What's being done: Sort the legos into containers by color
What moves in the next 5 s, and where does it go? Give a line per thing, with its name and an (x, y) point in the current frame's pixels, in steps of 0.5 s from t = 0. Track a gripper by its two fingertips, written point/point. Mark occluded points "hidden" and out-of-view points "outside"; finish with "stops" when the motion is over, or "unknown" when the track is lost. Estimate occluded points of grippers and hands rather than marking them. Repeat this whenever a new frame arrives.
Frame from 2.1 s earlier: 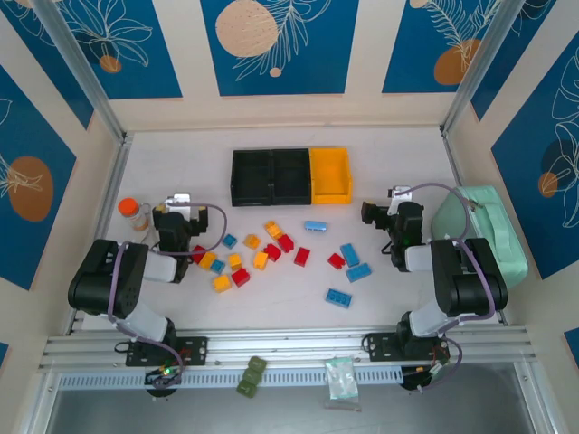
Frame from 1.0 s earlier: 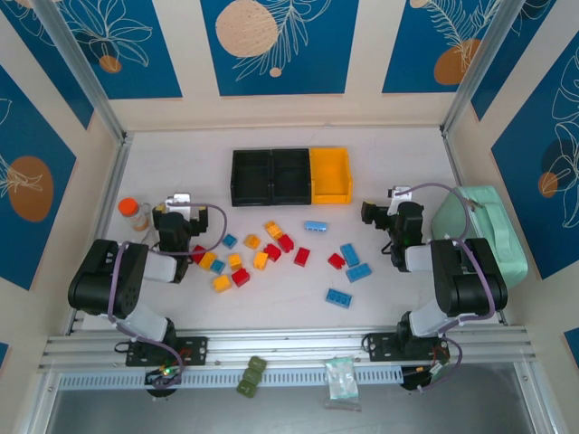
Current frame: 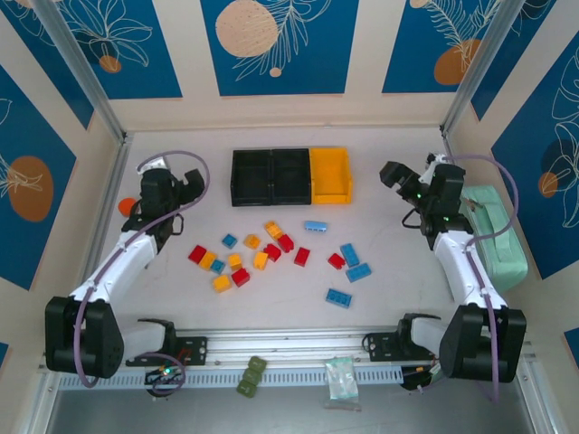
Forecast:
long blue lego brick: (349, 255) (349, 255) (349, 255) (352, 256) (344, 228) (336, 197) (330, 177) (330, 180) stops
robot's left gripper: (162, 188)/(192, 175) (210, 240)/(229, 232) (230, 269)/(249, 262) (239, 274)/(260, 269) (246, 271)/(267, 268) (250, 263)/(271, 258) (247, 263)/(268, 258) (248, 263)/(269, 258) (244, 263)/(265, 257) (246, 257)/(268, 256) (259, 265)/(281, 267)
robot's right gripper: (386, 168)/(410, 183) (355, 217)/(373, 225) (342, 247)/(363, 249) (345, 249)/(364, 250) (352, 248)/(360, 249) (341, 195)/(349, 196) (328, 168)/(336, 168) (326, 172)/(336, 172) (328, 171)/(343, 171) (332, 216)/(352, 216) (328, 248)/(348, 248)

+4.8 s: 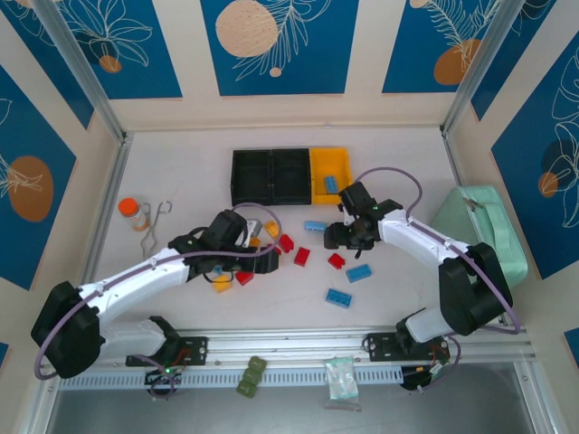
red lego brick: (337, 261) (333, 266) (328, 267) (313, 244) (297, 198) (293, 180) (291, 183) (290, 187) stops
robot's left gripper: (255, 262)/(276, 263) (261, 265)/(282, 266) (260, 265)/(282, 266) (250, 260)/(273, 259) (233, 244)/(255, 238) (229, 244)/(251, 237) (227, 247)/(249, 240) (225, 251)/(248, 243) (216, 260)/(238, 252) (220, 260)/(239, 255) (229, 259)/(240, 257)
robot's right gripper: (332, 244)/(353, 243) (321, 259)/(340, 258) (323, 266)/(332, 264) (311, 246)/(319, 245) (293, 195)/(302, 194) (289, 174)/(297, 173) (287, 180)/(296, 179) (283, 179)/(296, 178) (288, 183)/(304, 182) (306, 243)/(322, 240) (316, 254)/(331, 252)

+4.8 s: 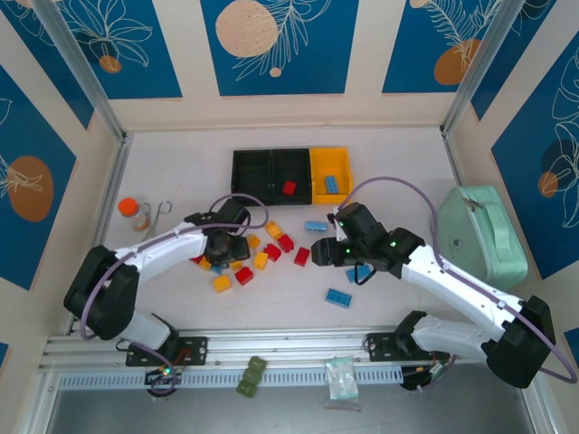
yellow lego brick: (235, 261) (238, 248) (242, 230) (247, 197) (252, 181) (257, 185) stops
long blue lego brick: (358, 272) (358, 272) (358, 272) (358, 272) (358, 272) (358, 272) (358, 272) (358, 272) (359, 272) (362, 277) (353, 256)
robot's left gripper: (225, 259)/(242, 255) (230, 256)/(239, 255) (236, 224)/(244, 223) (242, 188)/(249, 187) (247, 175)/(255, 173) (244, 178)/(258, 176) (232, 195)/(250, 192) (254, 242)/(271, 242) (275, 262)/(291, 264) (277, 265)/(293, 267) (277, 266)/(293, 267)
robot's right gripper: (316, 253)/(332, 252) (310, 262)/(326, 260) (298, 260)/(313, 257) (293, 243)/(310, 240) (301, 244)/(318, 243) (304, 244)/(322, 242) (317, 247)/(337, 247) (349, 254)/(375, 263) (350, 264)/(374, 278) (356, 273)/(370, 281) (349, 251)/(357, 255)

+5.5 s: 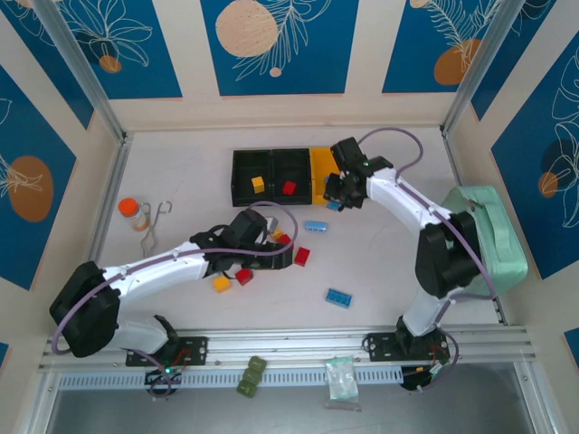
long blue lego brick: (336, 201) (330, 174) (327, 166) (320, 171) stops
yellow lego brick: (222, 283) (222, 283) (222, 283) (222, 283) (222, 283) (222, 283) (221, 283) (220, 284) hidden (244, 204) (252, 187)
robot's left gripper: (273, 259)/(290, 258) (263, 250)/(279, 247) (259, 251)/(276, 248) (258, 251)/(275, 248) (235, 255)/(255, 251) (210, 277)/(233, 270) (205, 287)/(229, 278) (210, 284)/(222, 280) (217, 245)/(230, 242) (236, 203)/(247, 201) (243, 187)/(254, 185)
robot's right gripper: (333, 198)/(342, 201) (326, 172)/(334, 174) (324, 164)/(333, 166) (323, 165)/(335, 168) (321, 167)/(335, 169) (301, 220)/(319, 218) (288, 257)/(305, 250) (284, 261)/(300, 254) (284, 259)/(300, 252) (295, 242)/(314, 238) (303, 237)/(322, 234)

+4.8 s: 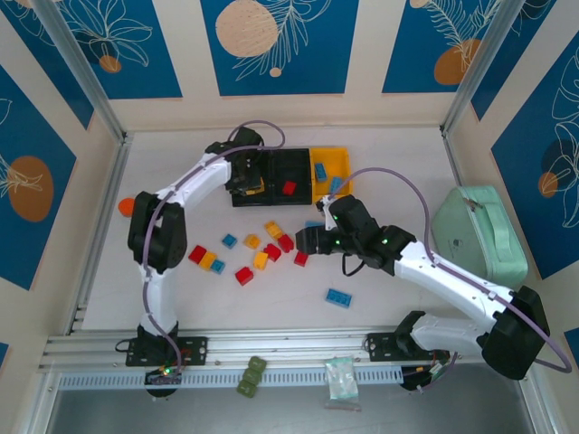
robot's left gripper: (240, 188)/(252, 186) (247, 187)/(258, 186) (246, 186)/(264, 183) (227, 199)/(247, 197) (199, 239)/(224, 231) (182, 261)/(209, 243) (185, 262)/(207, 244) (190, 260)/(201, 250) (191, 249)/(202, 241) (218, 216)/(229, 209) (266, 188)/(279, 183)
robot's right gripper: (300, 238)/(320, 234) (306, 239)/(326, 236) (308, 238)/(328, 237) (305, 242)/(325, 239) (296, 254)/(316, 249) (288, 262)/(308, 255) (287, 262)/(307, 256) (287, 259)/(307, 254) (285, 252)/(305, 247) (303, 239)/(324, 236) (319, 236)/(340, 237)

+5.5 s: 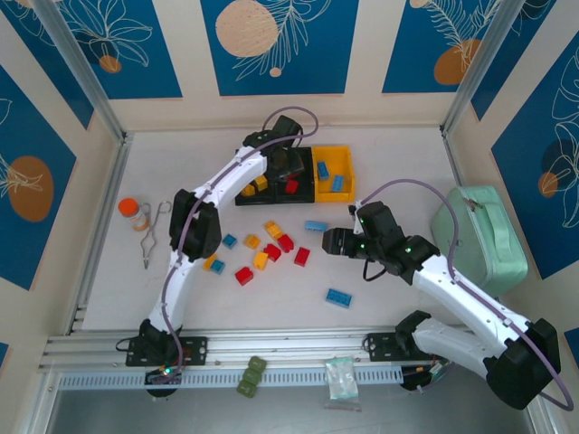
light blue lego brick: (316, 226) (316, 226) (316, 226) (316, 226) (316, 226) hidden hidden hidden (319, 217) (330, 185) (337, 166)
robot's left gripper: (284, 174)/(296, 170) (292, 182)/(307, 177) (289, 176)/(310, 170) (275, 192)/(296, 189) (247, 238)/(268, 235) (231, 263)/(251, 260) (227, 271)/(247, 266) (224, 271)/(244, 266) (229, 265)/(250, 260) (248, 252)/(268, 248) (248, 252)/(268, 249)
robot's right gripper: (328, 239)/(349, 241) (331, 240)/(352, 242) (335, 242)/(356, 245) (334, 248)/(356, 250) (325, 253)/(348, 255) (307, 233)/(337, 235) (307, 228)/(331, 229) (307, 228)/(324, 227) (311, 217)/(329, 217) (327, 181)/(344, 184) (326, 161)/(343, 167)

